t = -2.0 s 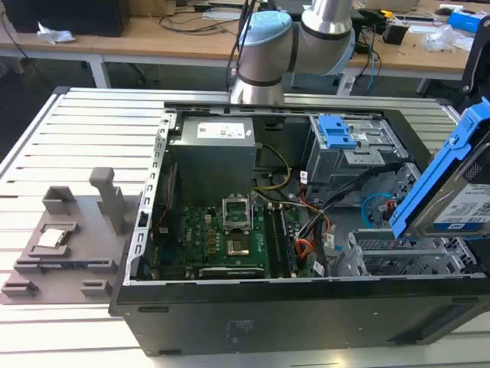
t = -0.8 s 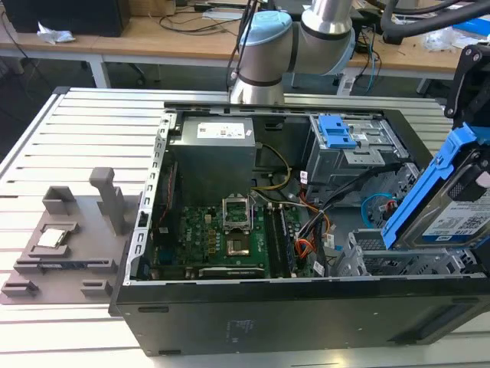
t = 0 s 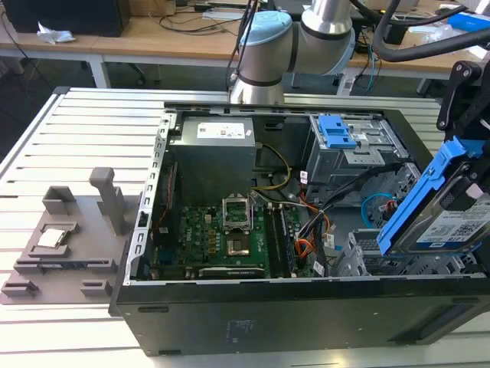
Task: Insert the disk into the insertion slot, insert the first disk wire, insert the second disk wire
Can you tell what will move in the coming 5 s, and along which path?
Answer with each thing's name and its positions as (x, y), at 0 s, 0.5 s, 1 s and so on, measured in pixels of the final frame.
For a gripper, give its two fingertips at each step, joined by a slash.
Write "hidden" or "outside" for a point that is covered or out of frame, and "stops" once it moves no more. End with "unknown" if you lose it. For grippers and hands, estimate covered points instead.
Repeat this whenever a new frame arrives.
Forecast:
hard disk in blue caddy: (449, 201) (445, 204) (443, 206) (443, 207) (443, 208) (438, 207) (432, 204) (426, 202) (421, 199) (418, 201) (416, 205)
gripper: (435, 180)/(449, 202) (433, 183)/(447, 205) (430, 187)/(444, 209) (426, 192)/(439, 214) (427, 189)/(440, 211) (413, 184)/(425, 206) (406, 173)/(417, 193) (402, 175)/(413, 195) (400, 178)/(411, 198) (398, 181)/(408, 201) (396, 185)/(406, 205)

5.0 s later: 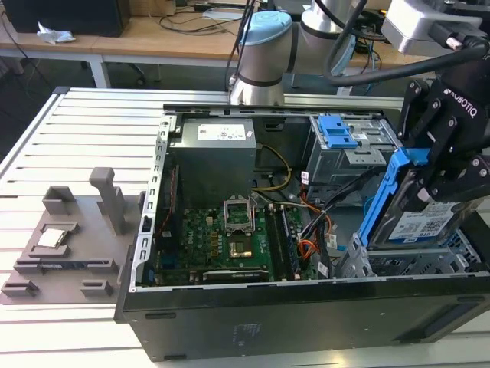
hard disk in blue caddy: (416, 205) (412, 212) (408, 219) (398, 243) (388, 265) stops
gripper: (396, 185)/(406, 205) (392, 191)/(401, 211) (386, 199)/(395, 218) (385, 201)/(394, 220) (384, 198)/(395, 223) (386, 206)/(391, 217) (388, 211)/(389, 212) (388, 212)/(388, 212) (398, 212)/(398, 212) (417, 210)/(417, 210) (424, 204)/(425, 205)

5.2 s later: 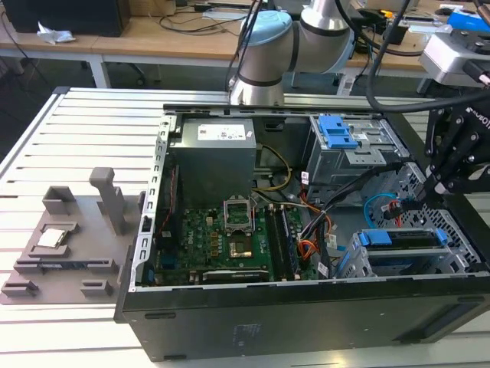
gripper: (423, 198)/(423, 199) (424, 194)/(424, 194) (425, 195)/(425, 195) (425, 195)/(425, 195) (422, 191)/(427, 199) (421, 190)/(428, 202) (420, 191)/(427, 204) (417, 193)/(424, 206) (414, 197)/(420, 209) (414, 197)/(420, 209) (416, 201)/(418, 205)

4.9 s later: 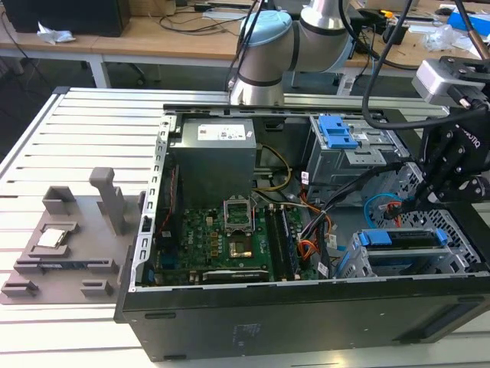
red disk power wire: (394, 211) (395, 211) (396, 212) (397, 214) (398, 215) (398, 216) (399, 218) (400, 219) stops
gripper: (416, 200)/(418, 205) (416, 201)/(418, 205) (418, 204)/(420, 209) (420, 208)/(423, 213) (424, 211)/(426, 216) (423, 216)/(426, 221) (424, 221)/(427, 226) (424, 223)/(427, 228) (423, 226)/(426, 231) (423, 229)/(425, 234) (421, 227)/(426, 237)

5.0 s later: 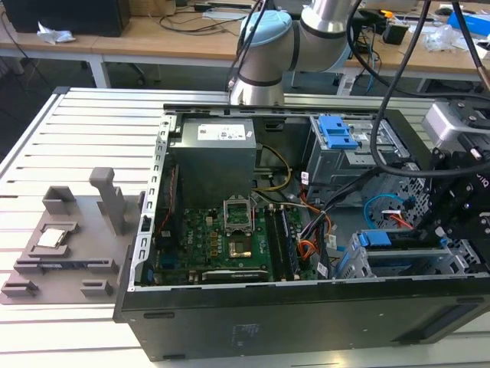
gripper: (421, 227)/(426, 237) (423, 225)/(428, 235) (428, 219)/(433, 230) (433, 213)/(438, 223) (437, 209)/(442, 219) (440, 205)/(446, 215) (445, 200)/(450, 210) (446, 200)/(449, 205) (449, 201)/(449, 202) stops

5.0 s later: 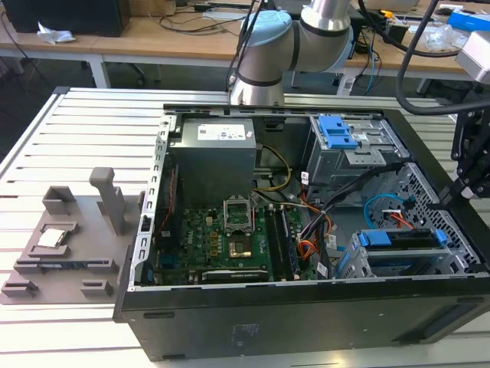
gripper: (447, 201)/(448, 201) (438, 200)/(438, 201) (425, 191)/(426, 192) (424, 192)/(424, 192) (425, 194)/(425, 194) (420, 188)/(430, 200) (410, 189)/(424, 205) (402, 192)/(417, 207) (398, 195)/(413, 211) (400, 197)/(411, 209) (405, 204)/(408, 208)

